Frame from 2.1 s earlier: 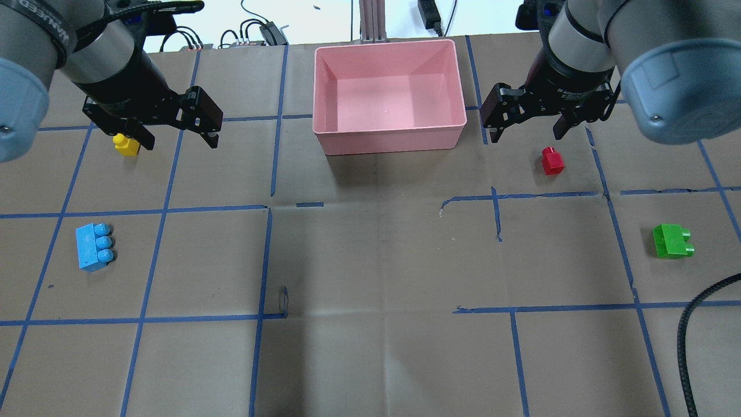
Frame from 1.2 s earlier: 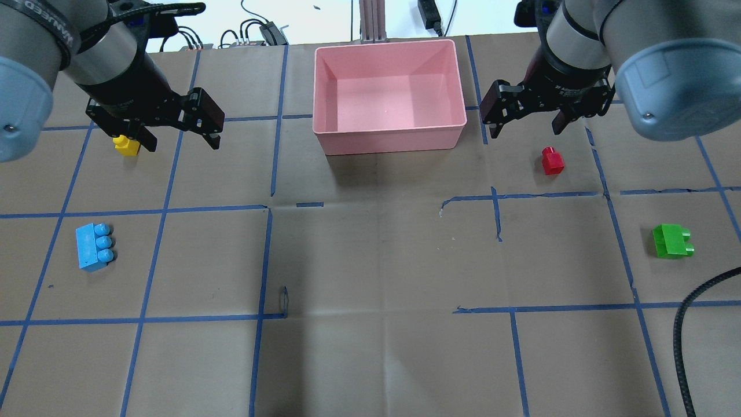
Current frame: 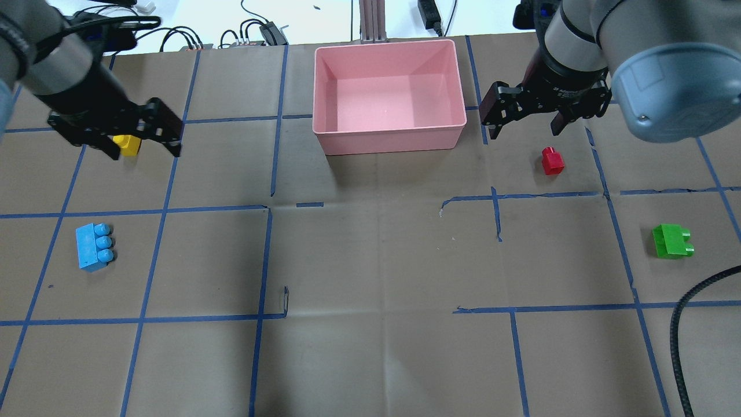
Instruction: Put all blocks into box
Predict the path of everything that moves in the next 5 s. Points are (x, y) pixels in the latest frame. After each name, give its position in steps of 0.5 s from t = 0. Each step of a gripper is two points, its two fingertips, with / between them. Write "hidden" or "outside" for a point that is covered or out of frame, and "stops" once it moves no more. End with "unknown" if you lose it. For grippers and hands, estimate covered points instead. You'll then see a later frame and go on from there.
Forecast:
blue block: (95, 247) (95, 247) (95, 247) (95, 247) (95, 247) (95, 247) (95, 247) (95, 247) (91, 250) (97, 235) (120, 188)
robot's left gripper: (120, 157)/(175, 153) (15, 193)/(69, 181) outside/(37, 206) (14, 229)/(60, 213) (50, 236)/(90, 222) (71, 232)/(110, 218) (70, 233)/(109, 220) (74, 243)/(112, 230) (75, 246)/(107, 234) (77, 244)/(102, 234) (62, 226)/(88, 216)
robot's right gripper: (493, 135)/(550, 132) (492, 142)/(547, 139) (503, 143)/(557, 139) (626, 131)/(677, 117) (704, 163)/outside (684, 206)/(731, 195) (669, 230)/(713, 221) (666, 232)/(708, 224) (660, 236)/(703, 230) (654, 238)/(697, 235) (654, 239)/(695, 236)

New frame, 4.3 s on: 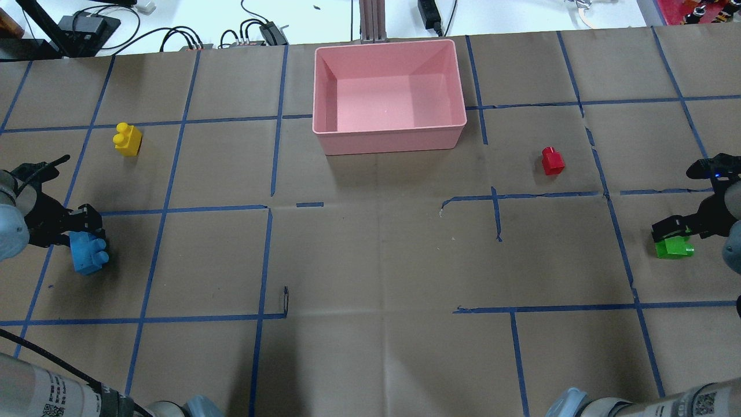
blue block: (89, 251) (113, 204) (136, 157) (159, 110) (260, 82) (328, 68) (354, 75) (371, 87) stops
green block: (673, 241) (675, 242) (676, 242) (678, 243) (694, 217) (712, 177) (703, 127) (639, 95) (532, 87) (439, 76) (406, 68)
robot's left gripper: (78, 245)/(104, 235) (68, 236)/(94, 226) (63, 184)/(89, 175) (137, 104)/(165, 97) (263, 65)/(291, 60) (320, 60)/(344, 56) (339, 62)/(363, 58) (324, 51)/(363, 43) (246, 38)/(290, 31) (153, 67)/(198, 62) (65, 101)/(108, 96)
robot's right gripper: (656, 238)/(699, 234) (653, 239)/(695, 236) (655, 241)/(692, 238) (662, 245)/(691, 242) (678, 226)/(708, 222) (708, 179)/(740, 174) (694, 127)/(725, 118) (624, 99)/(651, 88) (514, 93)/(538, 84) (415, 76)/(438, 68) (391, 75)/(414, 67)

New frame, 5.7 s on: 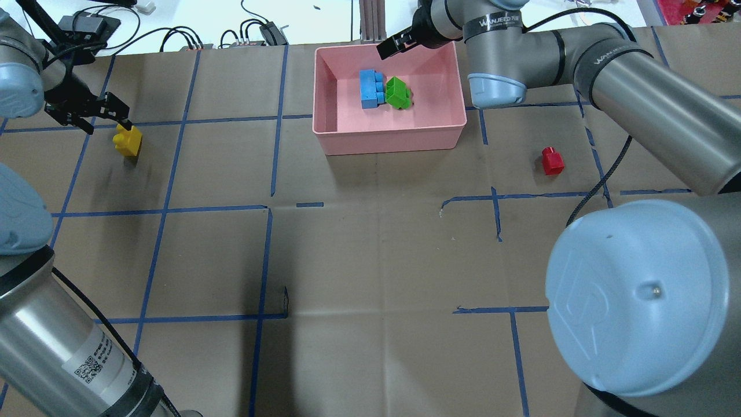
yellow block: (127, 140) (127, 140) (127, 141) (124, 141) (118, 120) (163, 81) (262, 64) (330, 71) (344, 72) (342, 80) (340, 89)
red block: (552, 161) (552, 161) (552, 161) (552, 161) (552, 161) (552, 161) (552, 161) (552, 161) (551, 149) (547, 119) (543, 89)
robot's left gripper: (91, 131)/(127, 127) (111, 143)/(144, 140) (119, 143)/(139, 141) (119, 141)/(132, 139) (108, 126)/(121, 125) (150, 73)/(165, 73) (265, 56)/(280, 56) (329, 72)/(344, 70) (333, 57)/(361, 54) (324, 43)/(364, 40) (276, 37)/(323, 31)
robot's right gripper: (382, 54)/(416, 39) (391, 45)/(427, 30) (455, 45)/(496, 32) (520, 78)/(564, 65) (543, 128)/(587, 120) (542, 148)/(583, 144) (535, 155)/(575, 152) (533, 168)/(572, 164) (537, 172)/(574, 168) (549, 170)/(562, 169) (554, 137)/(568, 135)

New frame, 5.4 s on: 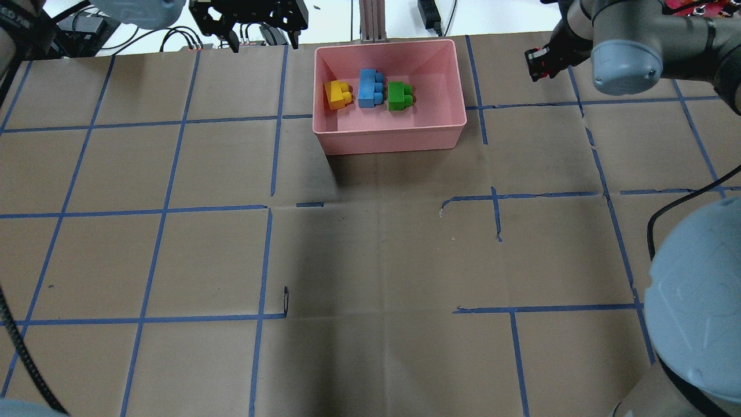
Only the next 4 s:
red block: (540, 66) (429, 43) (377, 48) (390, 74) stops
robot's left gripper: (237, 51)/(291, 47) (180, 111)/(236, 110) (176, 142)/(231, 142) (179, 141)/(234, 141) (178, 139)/(233, 139) (178, 142)/(233, 142) stops
robot's right gripper: (531, 80)/(546, 78) (427, 57)/(440, 53) (374, 64)/(386, 59) (363, 57)/(392, 44) (369, 50)/(403, 34) (415, 53)/(455, 36) (457, 85)/(512, 74) (490, 143)/(549, 132) (494, 172)/(553, 161)

